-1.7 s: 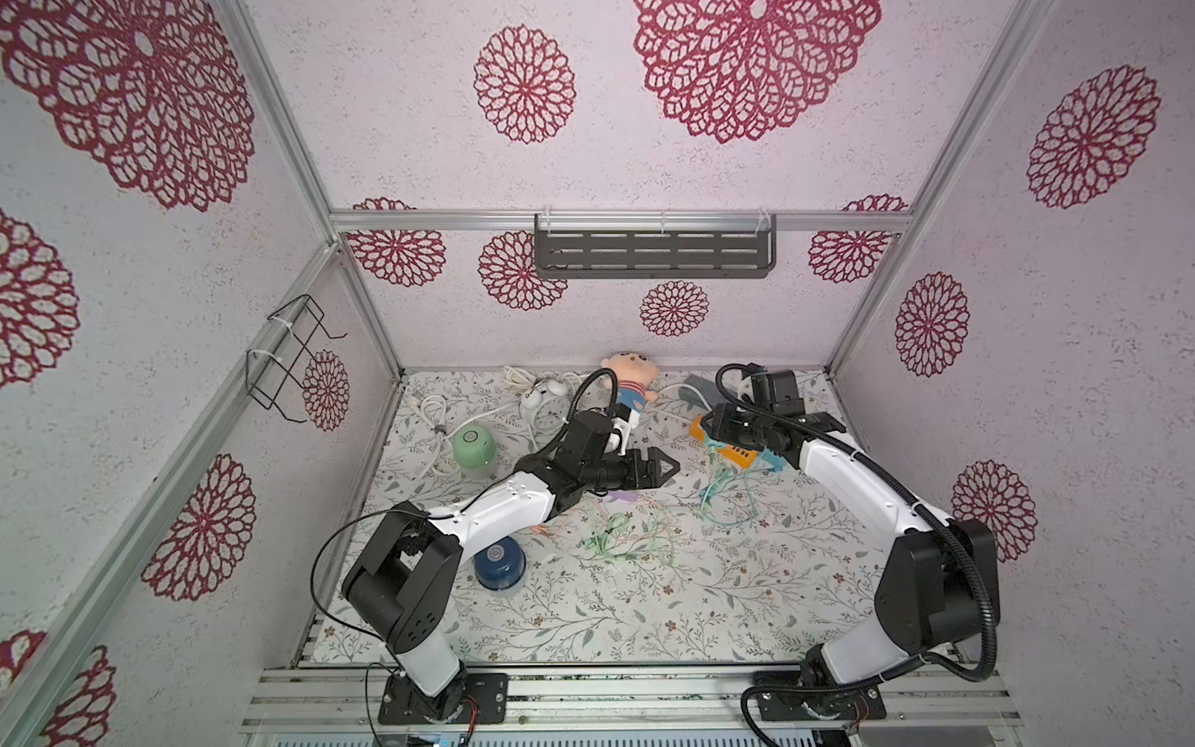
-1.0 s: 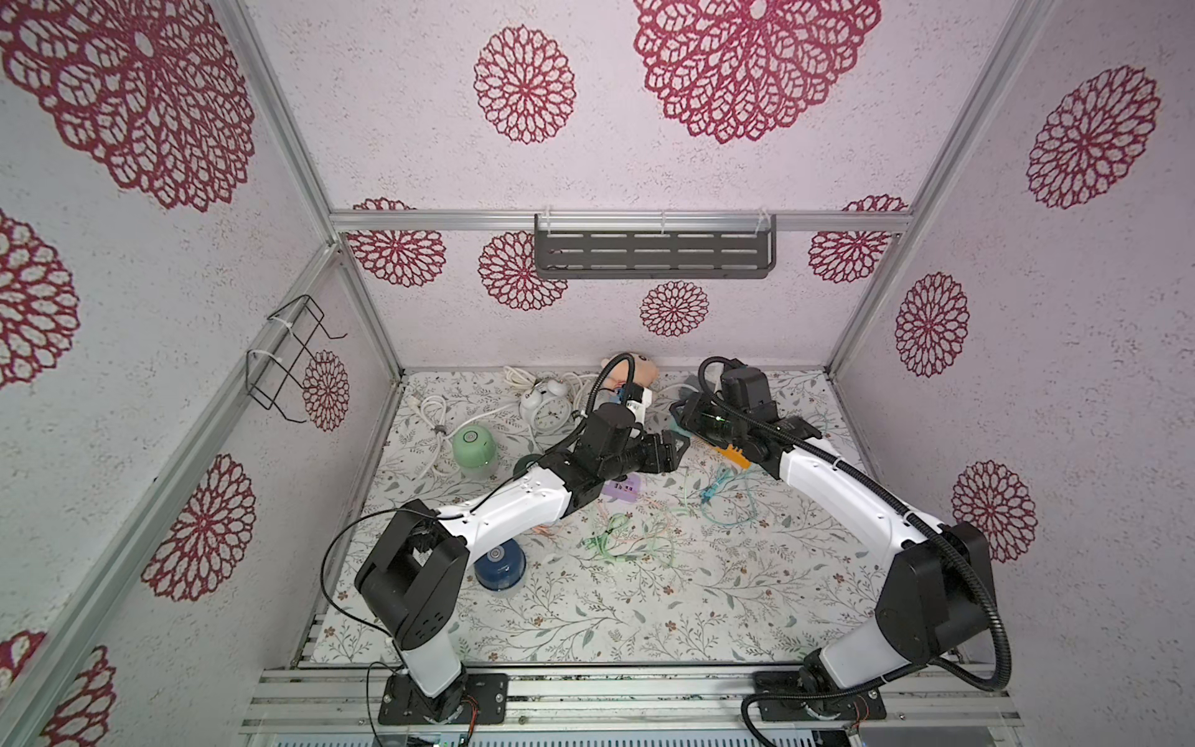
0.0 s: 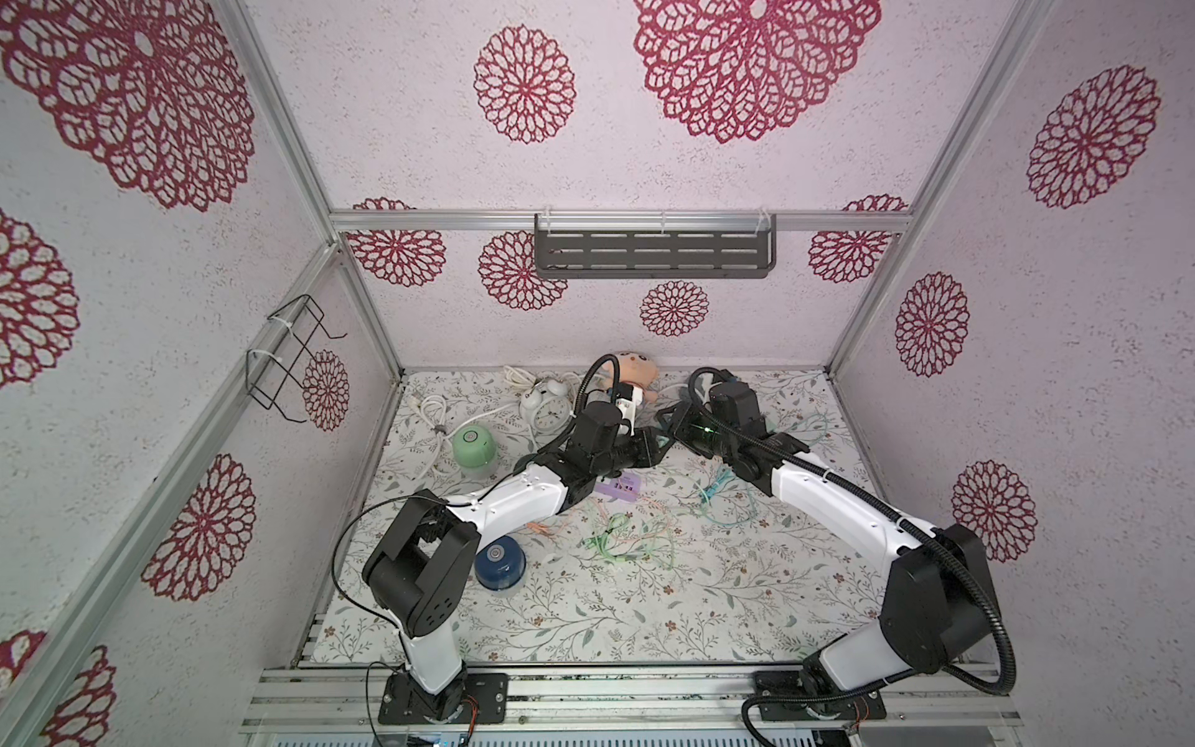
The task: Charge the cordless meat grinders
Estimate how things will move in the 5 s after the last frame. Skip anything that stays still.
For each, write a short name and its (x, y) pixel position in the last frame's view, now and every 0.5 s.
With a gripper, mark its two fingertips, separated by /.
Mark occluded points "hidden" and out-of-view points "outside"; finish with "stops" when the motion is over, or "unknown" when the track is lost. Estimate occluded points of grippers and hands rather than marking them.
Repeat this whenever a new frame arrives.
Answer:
teal charger plug: (659, 435) (651, 411) (642, 386) (646, 372) (645, 370) (643, 370) (645, 385) (650, 411) (653, 429) (650, 431) (645, 415)
robot's left gripper: (661, 437)/(672, 436) (649, 423)/(659, 421) (635, 400)/(643, 396) (644, 385)/(649, 380) (647, 385)/(651, 380) (649, 387)/(652, 382) (638, 399)/(650, 386) (633, 411)/(648, 404) (635, 433)/(649, 427) (641, 432)/(646, 428) (639, 422)/(643, 418)
robot's right gripper: (658, 415)/(673, 425) (663, 403)/(688, 420) (665, 402)/(678, 410) (659, 380)/(664, 384) (657, 368)/(659, 373) (653, 365)/(653, 368) (649, 372)/(650, 376) (652, 402)/(655, 404) (651, 410)/(653, 413) (646, 416)/(647, 418) (659, 408)/(663, 412)

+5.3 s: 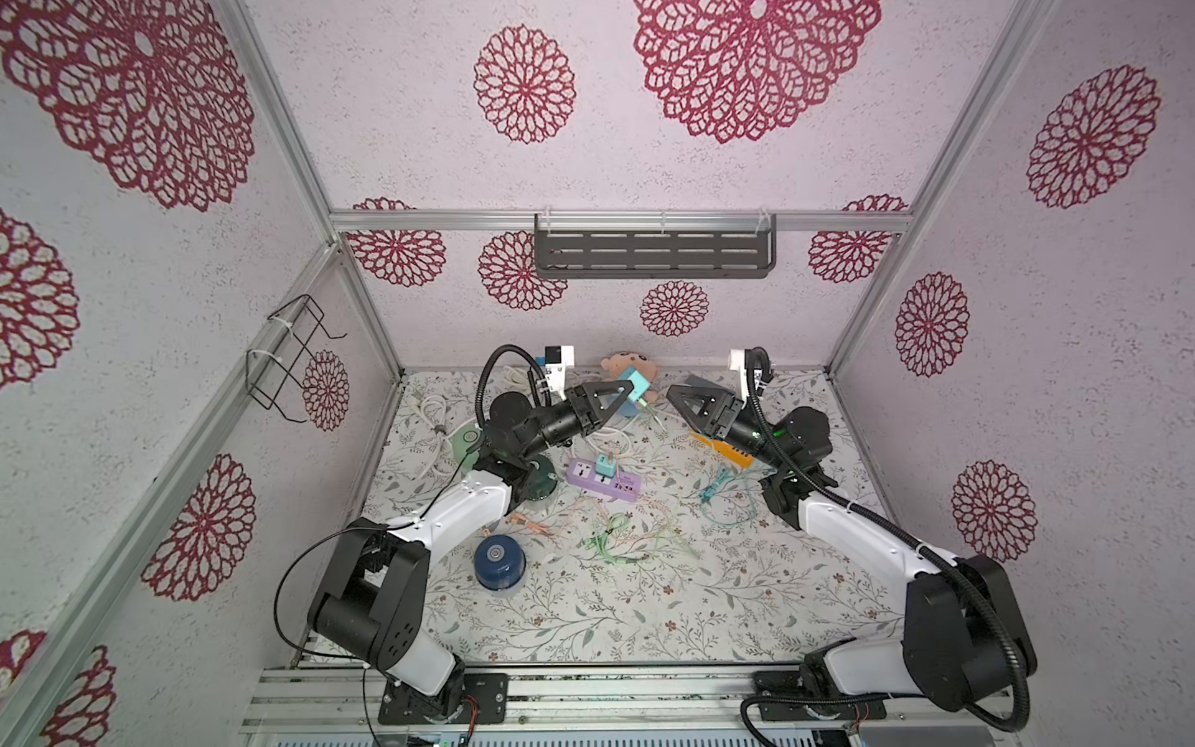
robot's left gripper: (629, 390)/(631, 385) (633, 379)/(635, 375) (633, 377)/(634, 373) (631, 375)/(633, 372) (637, 381)/(639, 378) (635, 387)/(643, 377) (607, 402)/(640, 395) (624, 464)/(652, 464) (631, 470)/(657, 470) stops
robot's right gripper: (671, 388)/(669, 393) (667, 373)/(659, 378) (642, 374)/(636, 376) (637, 370)/(635, 373) (638, 366)/(636, 369) (643, 372)/(642, 375) (733, 372)/(745, 374) (728, 430)/(739, 426) (727, 430)/(736, 424) (726, 430)/(734, 424) (707, 439)/(715, 433)

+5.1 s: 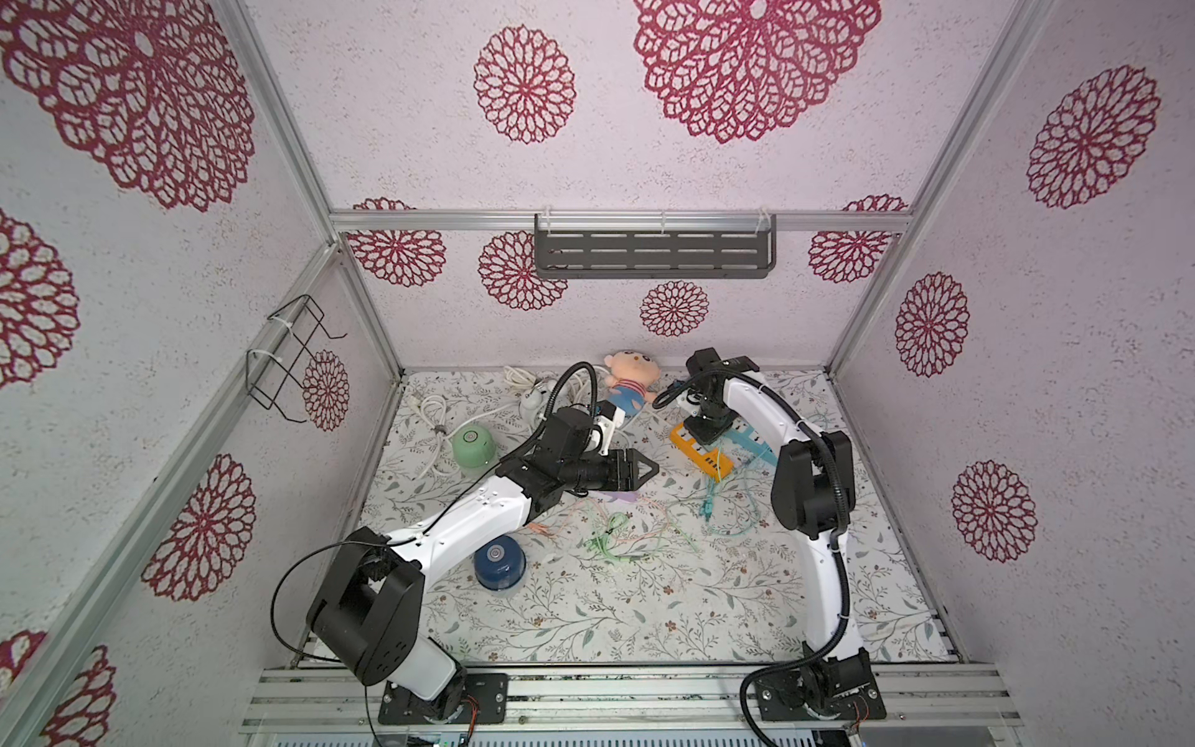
robot's left gripper: (635, 470)/(658, 470) (631, 472)/(654, 472) (628, 471)/(651, 470) (632, 467)/(656, 466) (625, 463)/(657, 461) (571, 443)/(618, 439) (527, 446)/(561, 435) (583, 479)/(616, 474) stops
robot's right gripper: (701, 442)/(709, 436) (698, 443)/(707, 438) (697, 444)/(705, 438) (697, 444)/(706, 439) (690, 448)/(724, 431) (703, 425)/(743, 409) (746, 443)/(763, 445) (737, 463)/(752, 471) (734, 461)/(744, 471) (738, 449)/(750, 460) (733, 462)/(742, 472)

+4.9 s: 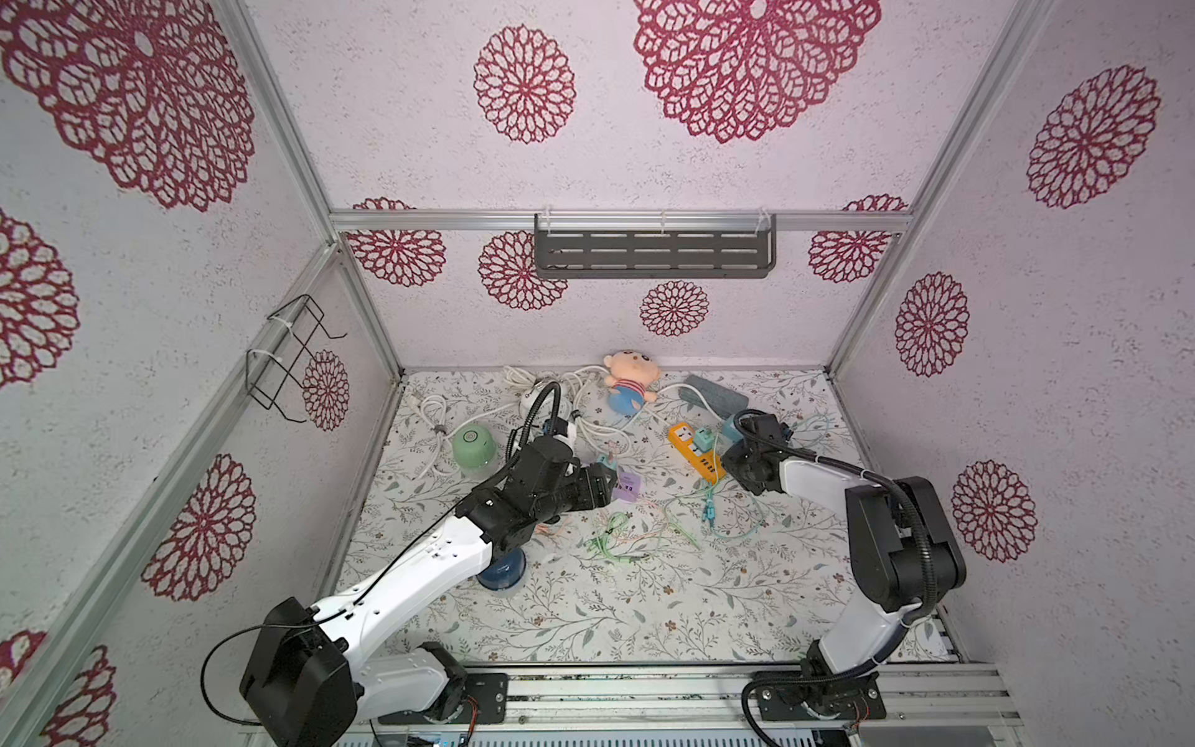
teal charging cable: (721, 504) (721, 504) (728, 494) (725, 489) (707, 499) (694, 507) (687, 510) (684, 509) (677, 504) (665, 495) (665, 495)
robot's left gripper: (582, 481)/(615, 476) (581, 483)/(614, 478) (580, 480)/(615, 475) (622, 426)/(648, 417) (643, 439)/(661, 429) (644, 458)/(659, 449) (649, 463)/(657, 457) (655, 462)/(656, 461) (646, 457)/(648, 456) (627, 445)/(629, 444) (625, 452)/(627, 450)
robot's right gripper: (731, 461)/(741, 472) (737, 459)/(744, 468) (738, 463)/(739, 465) (733, 430)/(734, 430) (667, 466)/(668, 466) (655, 473)/(656, 473) (654, 474)/(655, 473) (653, 472)/(654, 472) (663, 461)/(687, 450) (665, 463)/(681, 455) (621, 469)/(635, 459)

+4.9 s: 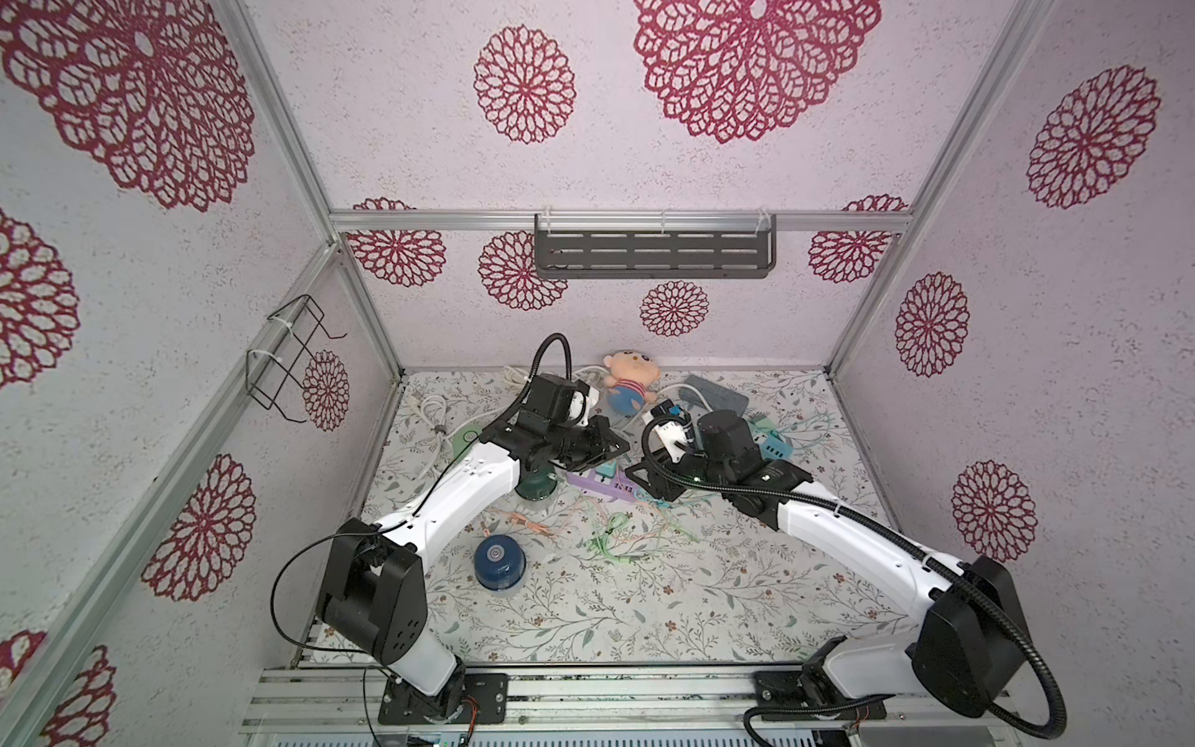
teal charging cable: (665, 495) (665, 495) (667, 496) (668, 497) (668, 497) (668, 497) (668, 497) (674, 496) (684, 505) (687, 512) (687, 515)
light green meat grinder: (474, 446) (474, 446) (474, 446) (474, 446) (472, 447) (469, 448) (469, 448) (525, 470) (587, 544) (606, 580) (613, 576)
robot's left gripper: (626, 449)/(628, 448) (623, 453)/(625, 452) (578, 453)/(616, 435) (440, 447)/(487, 429) (447, 460)/(492, 447) (447, 456)/(490, 447) (449, 457)/(489, 450) (492, 426)/(541, 426) (573, 571)/(622, 579) (582, 584)/(634, 584) (590, 574)/(646, 583)
robot's right gripper: (627, 472)/(643, 461) (618, 464)/(625, 459) (623, 459)/(625, 458) (627, 469)/(629, 468) (626, 468)/(627, 467) (622, 463)/(624, 461) (623, 462)/(624, 461) (681, 444)/(683, 444) (696, 472)/(699, 471) (699, 482)/(702, 482) (696, 484)/(698, 484)

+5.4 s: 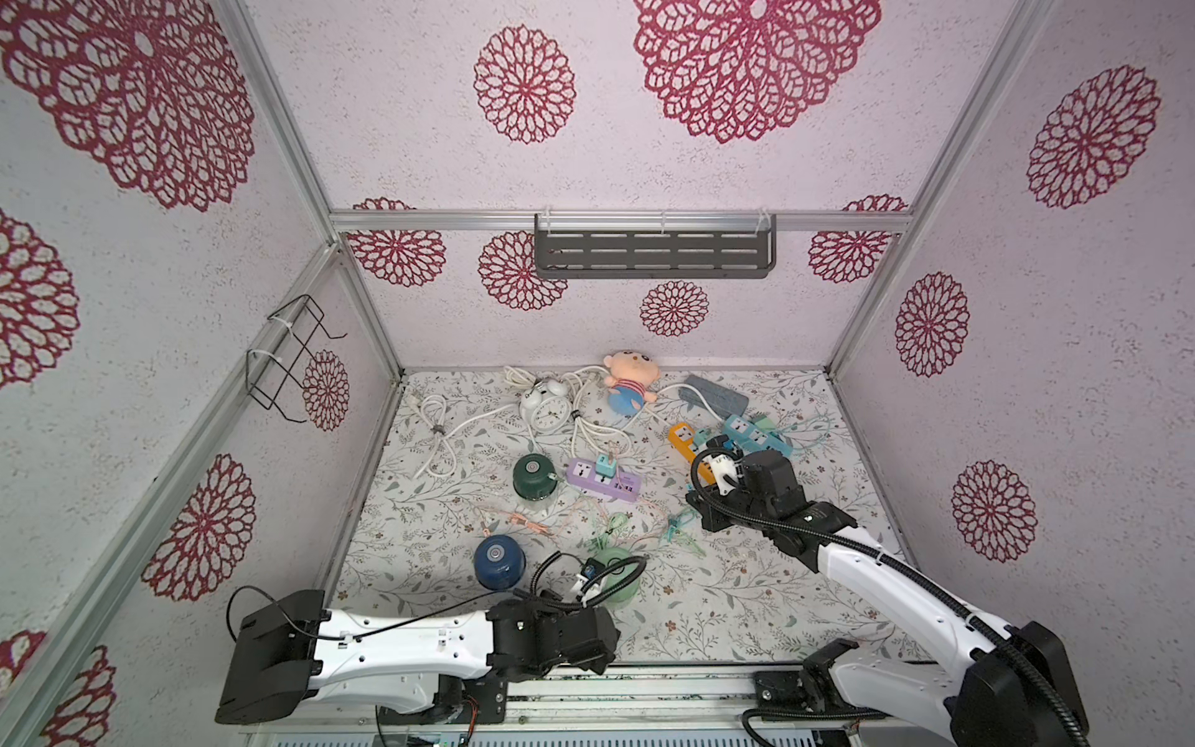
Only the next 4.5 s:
light green meat grinder: (614, 575) (614, 575) (616, 574) (618, 572) (619, 568) (615, 552) (611, 518) (611, 484) stops
robot's left gripper: (567, 607)/(613, 634) (579, 581)/(621, 613) (591, 569)/(632, 599) (595, 566)/(636, 592) (599, 561)/(642, 584) (594, 552)/(633, 573) (579, 495)/(620, 517) (587, 469)/(623, 500) stops
robot's right gripper: (688, 499)/(690, 498) (645, 524)/(646, 523) (619, 541)/(621, 540) (620, 552)/(622, 551) (630, 554)/(632, 553) (638, 552)/(640, 551) (646, 516)/(648, 515) (648, 502)/(650, 500) stops

